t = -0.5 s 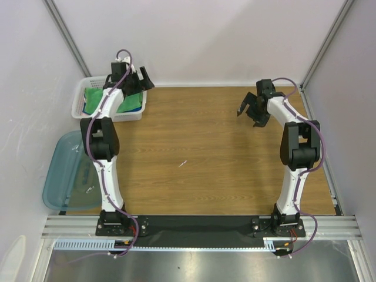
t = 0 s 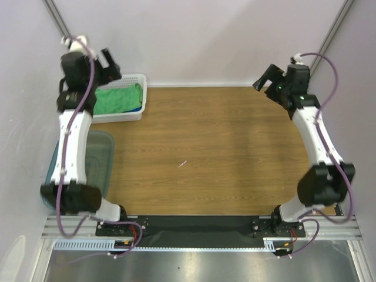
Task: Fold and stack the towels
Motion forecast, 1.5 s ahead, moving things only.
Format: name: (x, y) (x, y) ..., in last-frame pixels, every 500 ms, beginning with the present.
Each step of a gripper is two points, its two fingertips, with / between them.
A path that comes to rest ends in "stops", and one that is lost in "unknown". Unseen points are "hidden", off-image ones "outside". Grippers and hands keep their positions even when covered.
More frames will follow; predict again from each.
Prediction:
robot's left gripper: (96, 73)/(118, 67) (96, 142)/(116, 134) (98, 151)/(119, 145) (99, 151)/(120, 146)
robot's right gripper: (254, 85)/(270, 95) (255, 137)/(271, 147) (257, 146)/(271, 157) (258, 145)/(273, 155)

